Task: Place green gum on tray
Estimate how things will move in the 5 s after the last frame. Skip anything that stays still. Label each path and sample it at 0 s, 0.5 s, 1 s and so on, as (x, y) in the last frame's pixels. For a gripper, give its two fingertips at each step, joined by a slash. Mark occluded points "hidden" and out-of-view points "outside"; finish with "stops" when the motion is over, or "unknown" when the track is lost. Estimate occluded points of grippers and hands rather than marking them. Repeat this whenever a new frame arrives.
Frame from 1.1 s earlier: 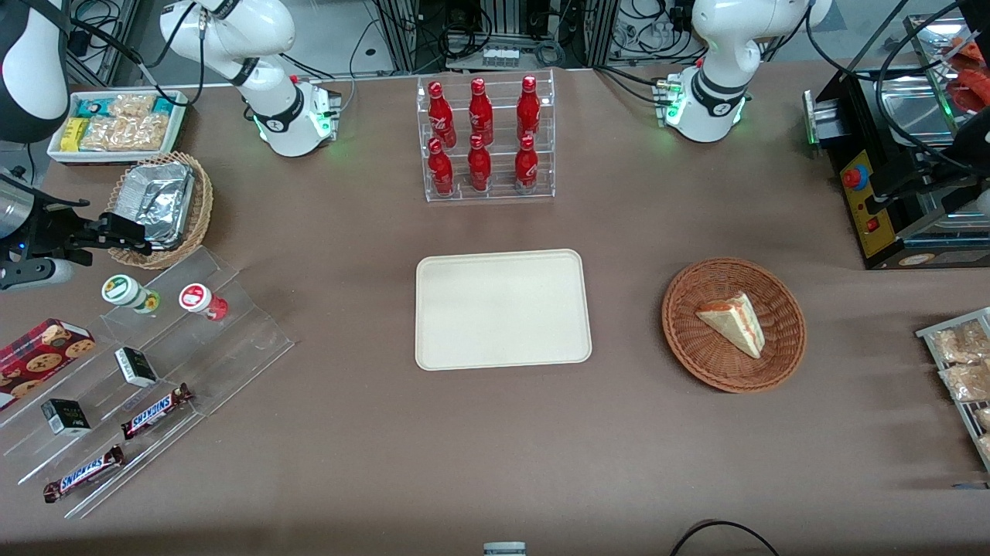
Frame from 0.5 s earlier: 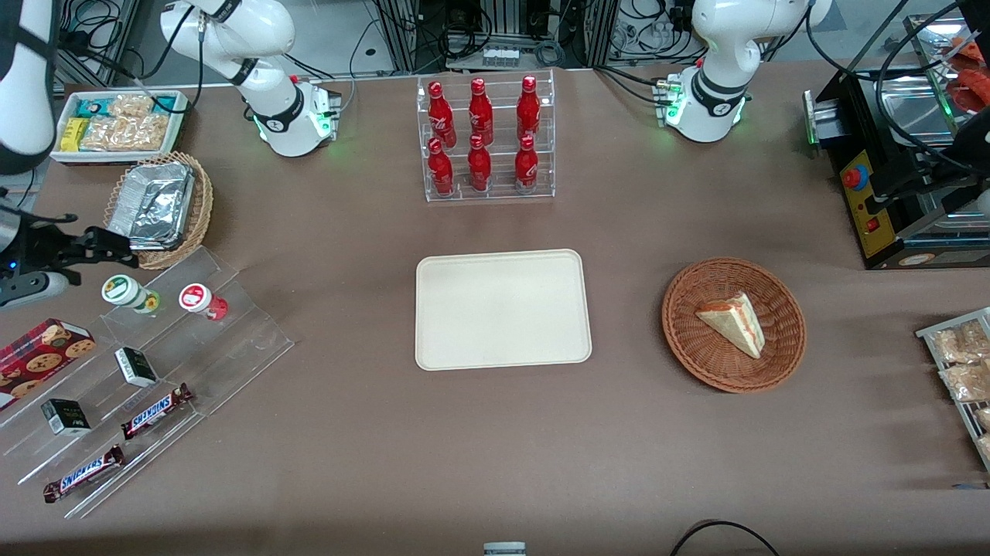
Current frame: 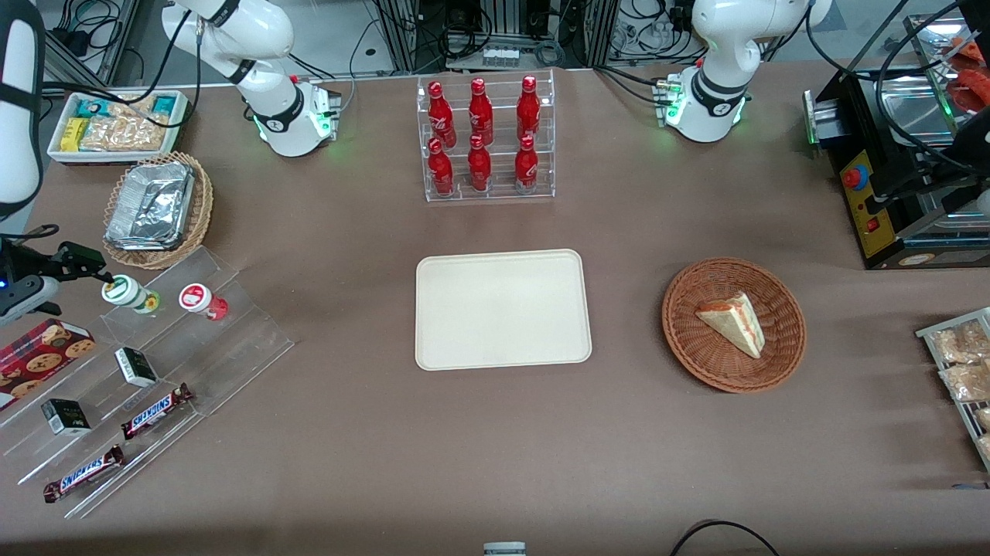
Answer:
green gum container: (130, 293) (130, 293) (130, 293) (130, 293) (134, 293) (184, 289) hidden hidden hidden hidden hidden
gripper: (61, 309)/(110, 280) (77, 314)/(118, 282) (95, 307)/(136, 277) (112, 307)/(147, 278) (117, 304)/(141, 283) (163, 298)/(188, 279) (272, 287)/(299, 275) (367, 298)/(395, 294) (443, 314)/(471, 315) (477, 314)/(503, 316) (484, 312)/(509, 315)

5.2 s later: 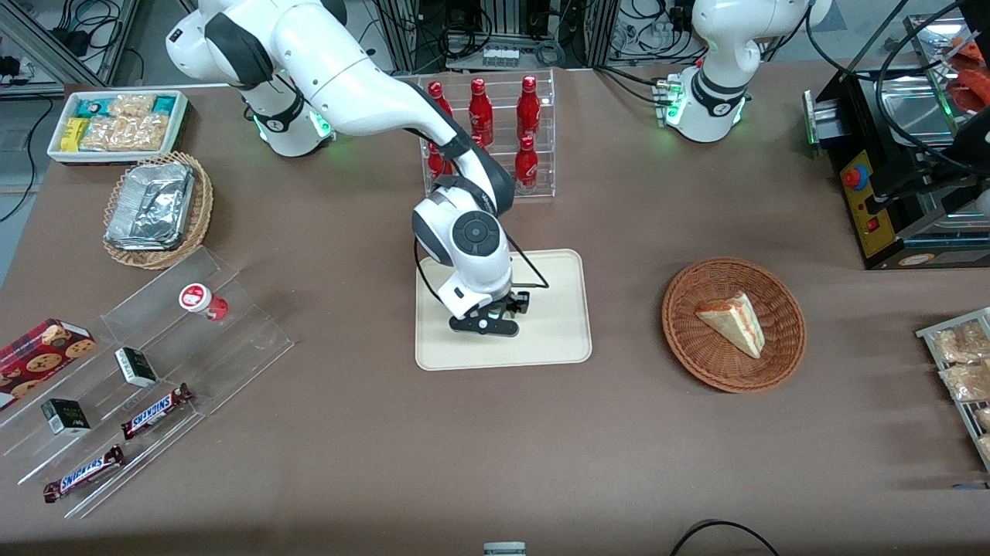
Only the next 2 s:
gripper: (482, 312)/(512, 315) (474, 316)/(516, 316) (421, 314)/(467, 308) (321, 327)/(369, 311) (193, 313)/(244, 297)

